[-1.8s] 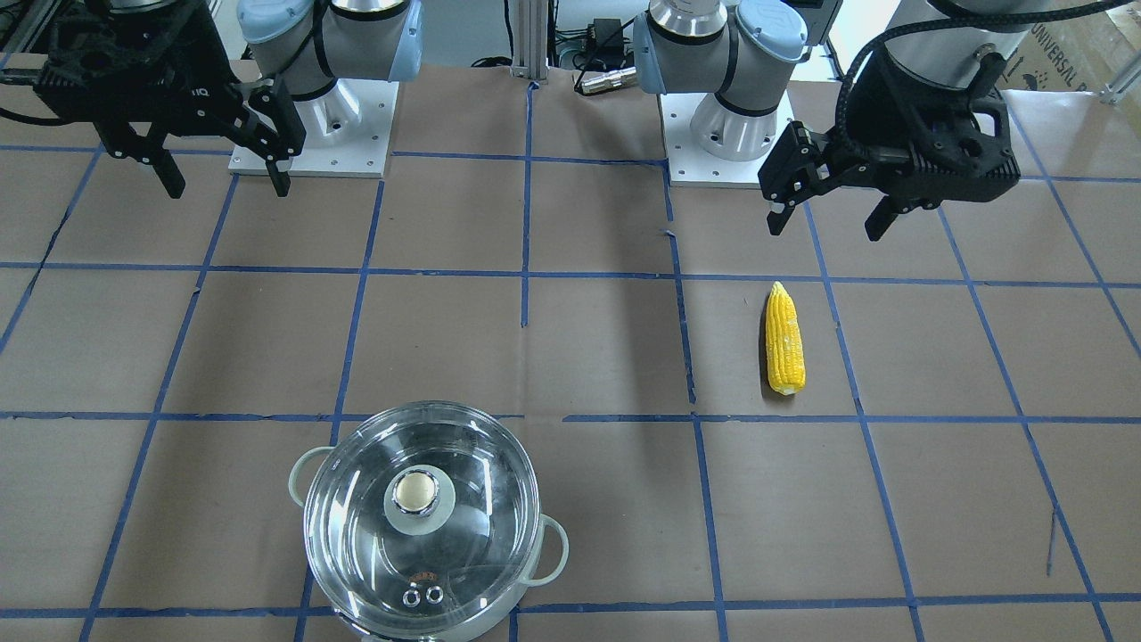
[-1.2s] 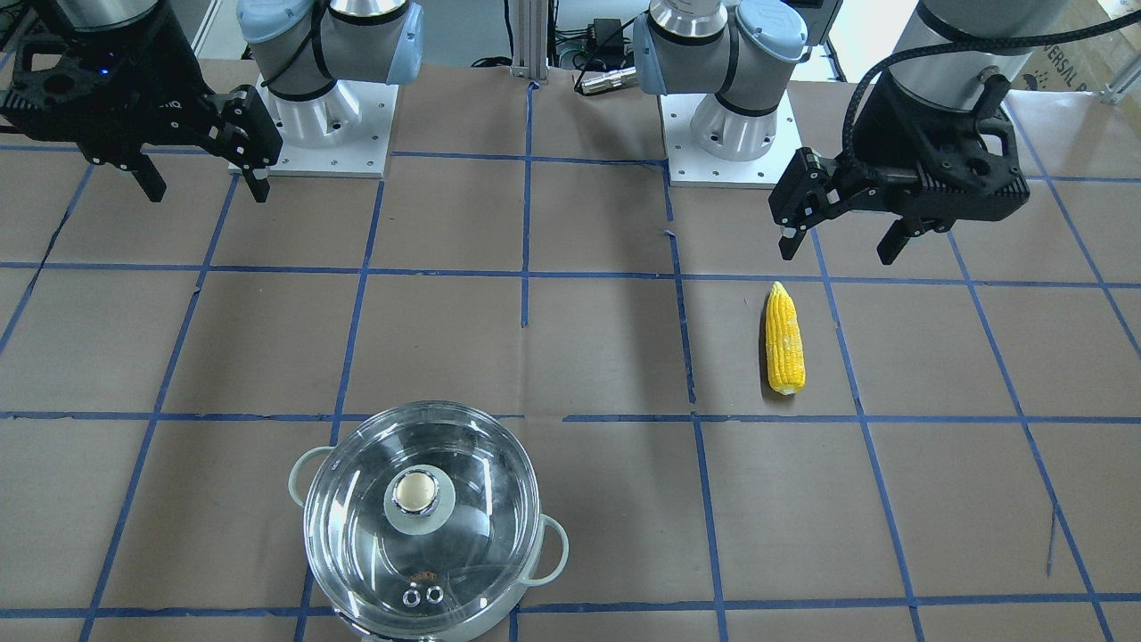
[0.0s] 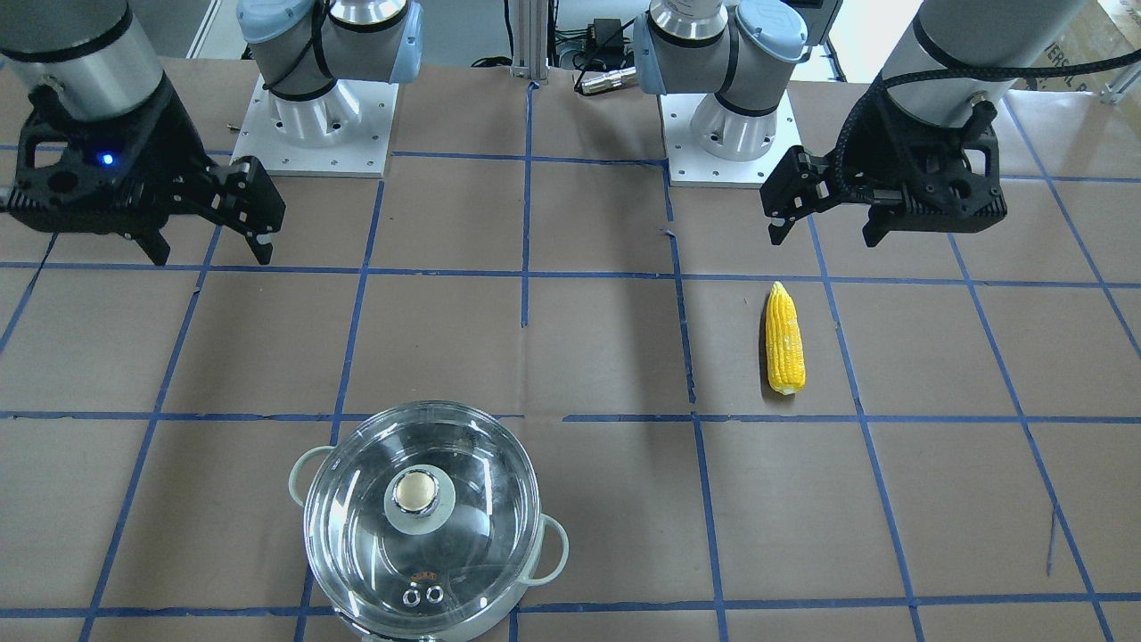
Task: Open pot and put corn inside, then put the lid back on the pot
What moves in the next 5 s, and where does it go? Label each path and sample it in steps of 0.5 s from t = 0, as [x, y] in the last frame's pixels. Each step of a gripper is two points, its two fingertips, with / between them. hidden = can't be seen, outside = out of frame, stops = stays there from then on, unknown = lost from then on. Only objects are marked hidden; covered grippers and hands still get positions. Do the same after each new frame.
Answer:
glass pot lid: [421, 517] [421, 517] [421, 517] [421, 517] [421, 517] [421, 517] [421, 517] [421, 517] [421, 517] [381, 459] [327, 381]
robot's left gripper: [863, 241]/[776, 239] [853, 247]/[768, 245] [855, 249]/[770, 246] [859, 251]/[775, 249] [865, 255]/[779, 253] [862, 255]/[777, 253] [861, 257]/[776, 254] [861, 258]/[777, 255] [863, 259]/[780, 256] [866, 293]/[791, 286] [831, 336]/[767, 328]
robot's right gripper: [265, 262]/[170, 264] [317, 392]/[222, 392] [371, 460]/[282, 451] [406, 491]/[320, 479] [436, 497]/[353, 484] [456, 497]/[375, 486] [459, 497]/[385, 491] [449, 498]/[395, 495] [445, 499]/[398, 496] [440, 493]/[392, 490] [383, 417]/[330, 418]

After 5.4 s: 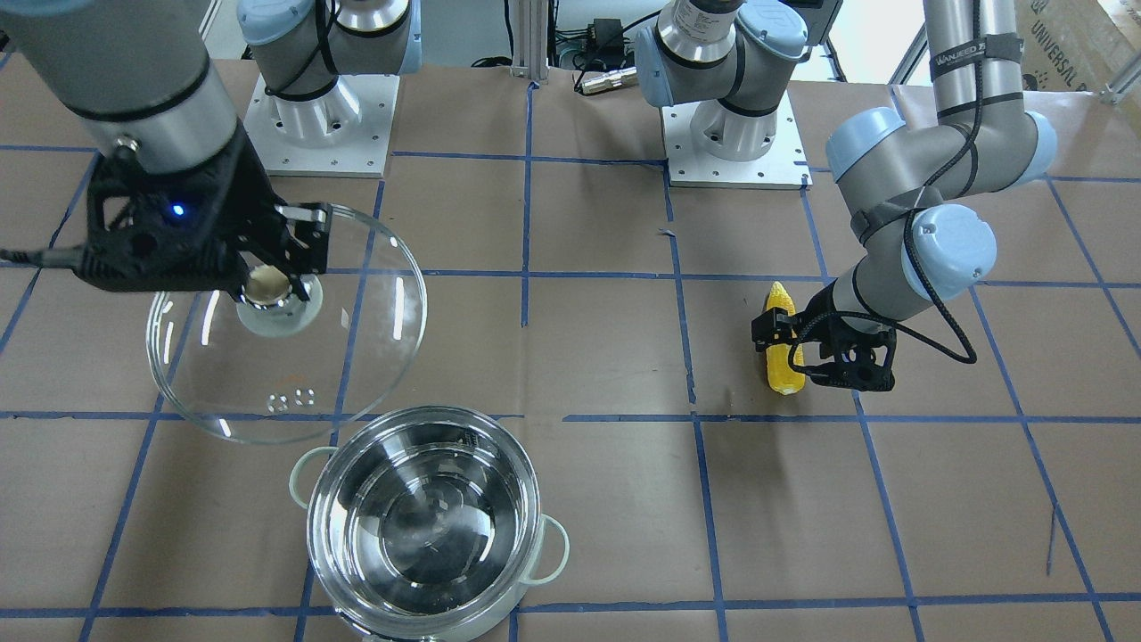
glass pot lid: [287, 323] [274, 260] [261, 196] [255, 166] [253, 169] [250, 176] [246, 183] [244, 187] [244, 188] [244, 189] [247, 198]
yellow corn cob: [783, 339] [781, 338] [780, 337] [782, 347] [743, 385] [640, 447] [537, 509] [470, 546] [460, 541] [450, 536] [439, 533]
robot's left gripper: [819, 351]/[760, 345] [809, 361]/[756, 356] [797, 361]/[755, 357] [803, 369]/[777, 367] [785, 400]/[756, 396] [671, 462]/[645, 457] [543, 542]/[518, 538] [494, 559]/[469, 555] [500, 554]/[459, 548] [537, 531]/[455, 520] [576, 496]/[489, 488]
robot's right gripper: [306, 297]/[250, 299] [268, 173]/[214, 173] [266, 147]/[214, 147] [268, 130]/[215, 129] [267, 133]/[213, 132] [262, 139]/[208, 137] [258, 155]/[205, 154] stops

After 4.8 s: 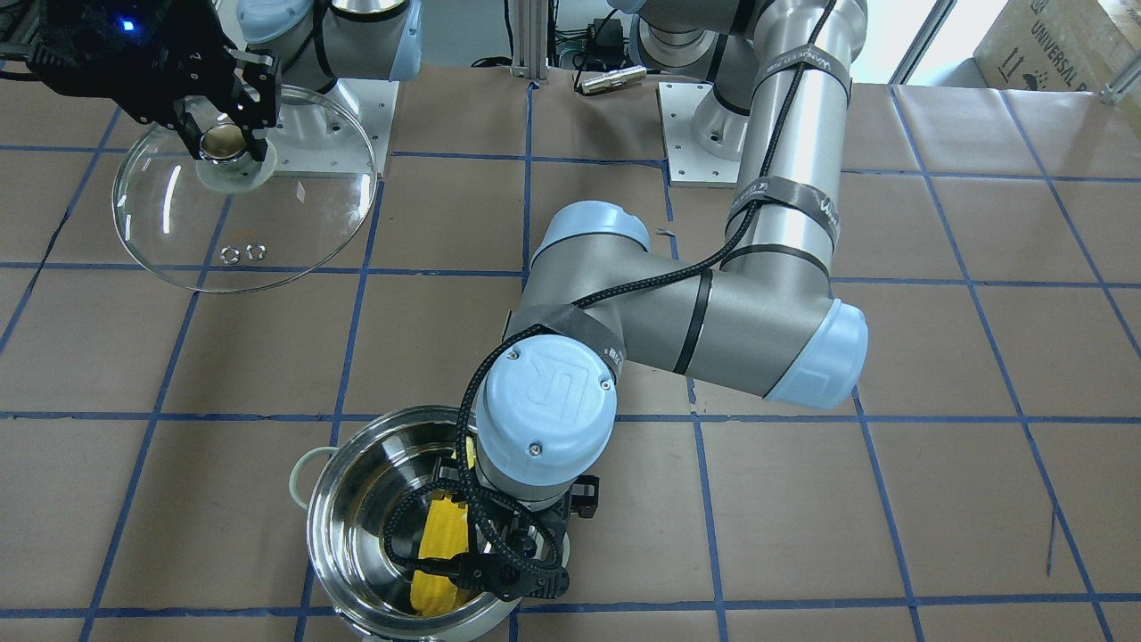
glass pot lid: [244, 189] [251, 215] [260, 246] [311, 343] [362, 440] [382, 473] [398, 496] [413, 519] stops
yellow corn cob: [444, 533] [429, 532] [416, 531] stops
robot's left gripper: [555, 511]/[470, 502] [642, 460]/[552, 458] [751, 336]/[660, 339] [820, 220]/[732, 226] [814, 236]/[728, 241] [836, 232]/[749, 238] [835, 232]/[748, 232] stops
robot's right gripper: [259, 159]/[205, 158] [257, 160]/[203, 159] [277, 216]/[223, 215] [335, 306]/[281, 304] [385, 411]/[330, 411] [416, 499]/[363, 499] [425, 520]/[374, 521] [437, 506]/[388, 507] [430, 499]/[381, 501] [432, 493]/[384, 495] [437, 491]/[389, 493]

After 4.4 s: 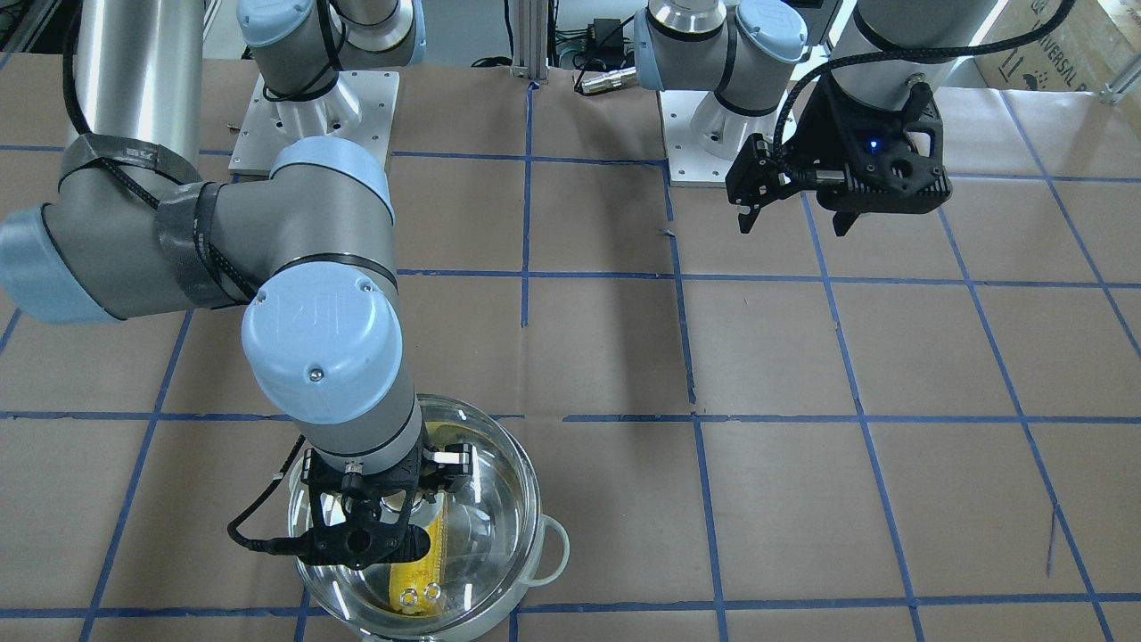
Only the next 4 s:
robot's right gripper: [431, 493]/[382, 495] [436, 492]/[388, 493] [439, 490]/[390, 492] [451, 490]/[373, 494] [429, 489]/[333, 494] [286, 399]/[168, 403] [236, 234]/[121, 233] [246, 154]/[138, 154] [254, 147]/[148, 146]

